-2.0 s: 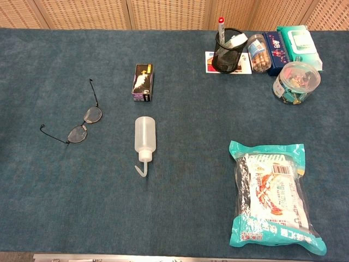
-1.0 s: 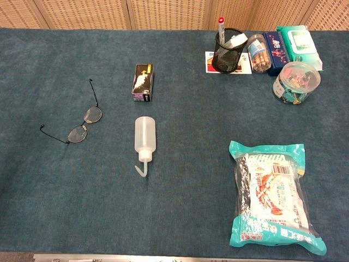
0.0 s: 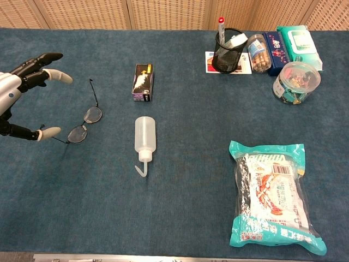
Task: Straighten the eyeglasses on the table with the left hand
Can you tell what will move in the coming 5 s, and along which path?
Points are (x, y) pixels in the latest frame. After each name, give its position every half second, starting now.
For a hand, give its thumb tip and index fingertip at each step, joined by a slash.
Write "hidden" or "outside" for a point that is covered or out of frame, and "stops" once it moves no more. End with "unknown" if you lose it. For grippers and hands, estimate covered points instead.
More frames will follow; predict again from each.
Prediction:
black wire-frame eyeglasses: (81, 122) (81, 122) (81, 122) (81, 122) (81, 122) (80, 121) (77, 121) (74, 119) (74, 118) (69, 123) (65, 124)
left robot hand: (60, 129)/(72, 81) (76, 124)/(85, 78) (77, 127)/(86, 84) (76, 128)/(84, 85) (73, 130)/(79, 89) (60, 127)/(64, 86) (45, 120)/(47, 79) (38, 108)/(41, 69) (40, 100)/(43, 63) (32, 110)/(32, 70) (29, 109)/(29, 69)

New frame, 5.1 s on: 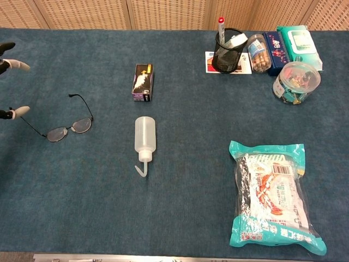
left robot hand: (29, 108)/(29, 68) (35, 102)/(36, 61) (36, 105)/(35, 58) (34, 110)/(28, 52) (27, 115)/(16, 55) outside outside (20, 95)/(3, 35) (27, 92)/(14, 31) (1, 87)/(0, 28) outside

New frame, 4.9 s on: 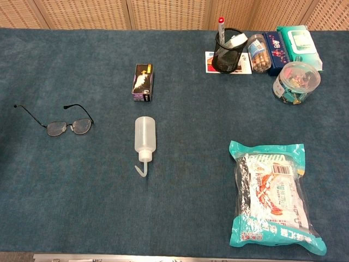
black wire-frame eyeglasses: (65, 123) (65, 123) (66, 123) (68, 124) (66, 126) (63, 128) stops
left robot hand: outside (8, 97)/(0, 44) (30, 98)/(18, 48) (50, 102)/(43, 54) (64, 111)/(63, 66) (71, 118)/(72, 75) (73, 121)/(74, 79) (48, 109)/(41, 64) (27, 94)/(11, 38) (42, 93)/(32, 31) (65, 104)/(63, 48)

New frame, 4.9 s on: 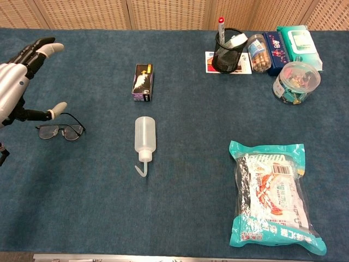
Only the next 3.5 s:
left robot hand: (66, 103)/(64, 47) (63, 106)/(61, 55) (56, 111)/(53, 64) (56, 116)/(53, 72) (59, 120)/(57, 78) (59, 117)/(56, 75) (37, 104)/(33, 57) (6, 87)/(0, 33)

